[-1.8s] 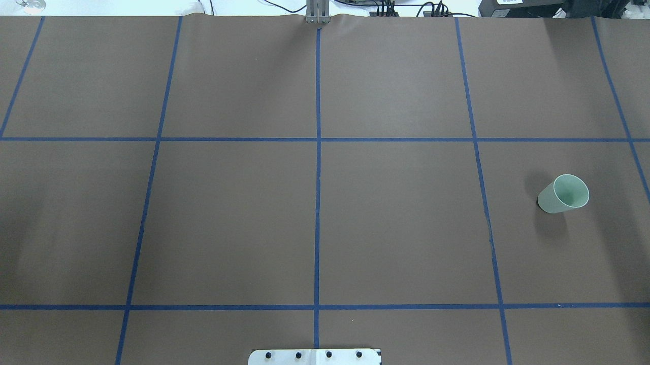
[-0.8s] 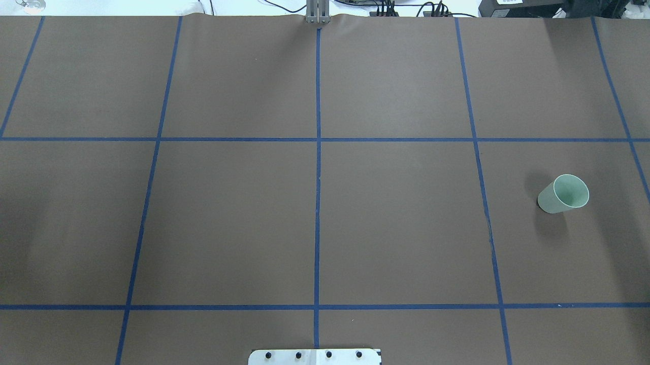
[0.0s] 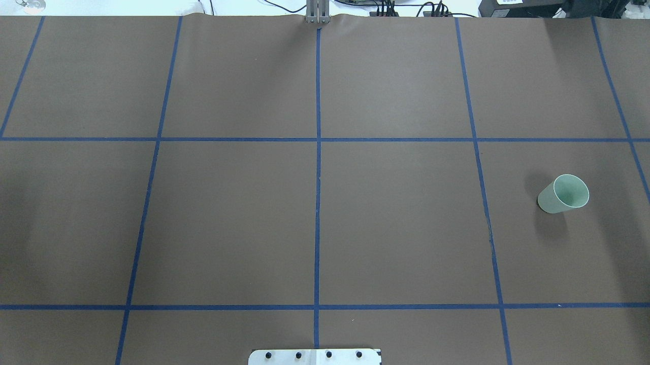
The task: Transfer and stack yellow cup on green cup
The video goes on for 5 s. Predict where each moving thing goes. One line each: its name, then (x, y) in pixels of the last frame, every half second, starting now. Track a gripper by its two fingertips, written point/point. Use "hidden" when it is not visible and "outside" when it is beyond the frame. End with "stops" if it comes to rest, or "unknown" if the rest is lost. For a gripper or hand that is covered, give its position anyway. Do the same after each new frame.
yellow cup: hidden hidden hidden hidden hidden hidden hidden hidden (34, 45) (77, 69) (143, 106)
robot's left gripper: outside outside outside outside outside outside outside outside outside/(25, 49) (84, 66)/(99, 90) (160, 110)/(167, 137)
robot's right gripper: outside outside outside outside outside outside outside outside outside outside (595, 71)/(621, 72)

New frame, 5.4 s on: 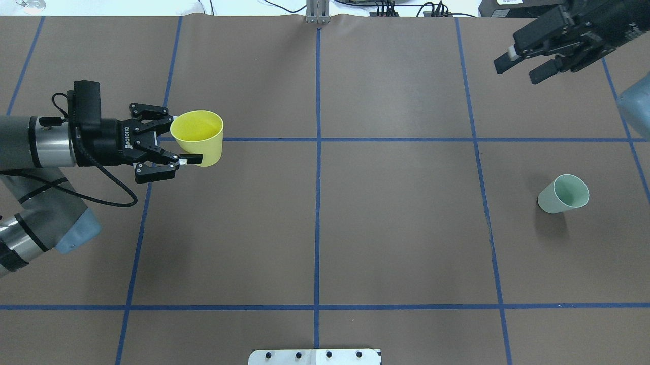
yellow cup: (199, 137) (225, 136) (242, 130) (249, 131) (252, 133) (255, 137) stops
robot's left gripper: (199, 128)/(203, 157) (223, 128)/(226, 158) (240, 120)/(244, 150) (246, 121)/(251, 151) (249, 124)/(253, 154) (252, 128)/(256, 159) stops
robot's right gripper: (500, 70)/(532, 79) (399, 96)/(440, 109) (325, 122)/(372, 135) (277, 113)/(328, 128) (263, 92)/(312, 107) (256, 93)/(304, 108) (251, 106)/(299, 119) (251, 115)/(300, 126) (251, 123)/(299, 133) (251, 131)/(298, 140) (254, 141)/(292, 148)

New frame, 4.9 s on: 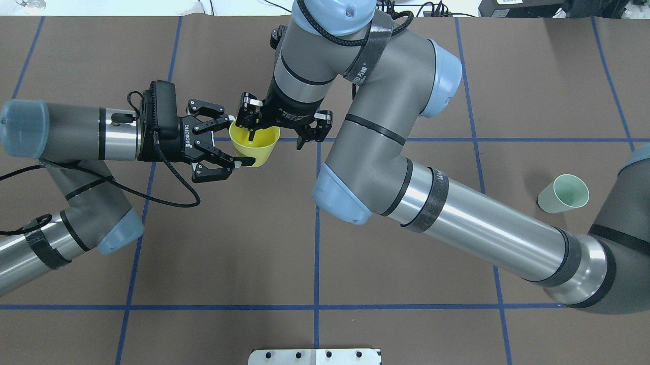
yellow cup: (255, 141) (252, 142) (257, 143) (282, 132) (314, 118) (358, 97) (409, 78) (455, 71) (500, 73) (539, 99) (574, 135)
robot's left gripper: (251, 130)/(255, 161) (250, 131)/(254, 162) (252, 133)/(256, 169) (248, 134)/(252, 176) (224, 120)/(236, 159) (168, 97)/(188, 130) (84, 76)/(113, 104) outside/(24, 112) outside outside outside
robot's right gripper: (253, 139)/(295, 147) (265, 146)/(278, 148) (273, 146)/(276, 146) (283, 147)/(285, 148) (322, 133)/(324, 133) (371, 102)/(373, 102) (427, 81)/(429, 81) (474, 72)/(476, 72) (528, 78)/(530, 77) (567, 110)/(569, 110) (593, 145)/(594, 144)

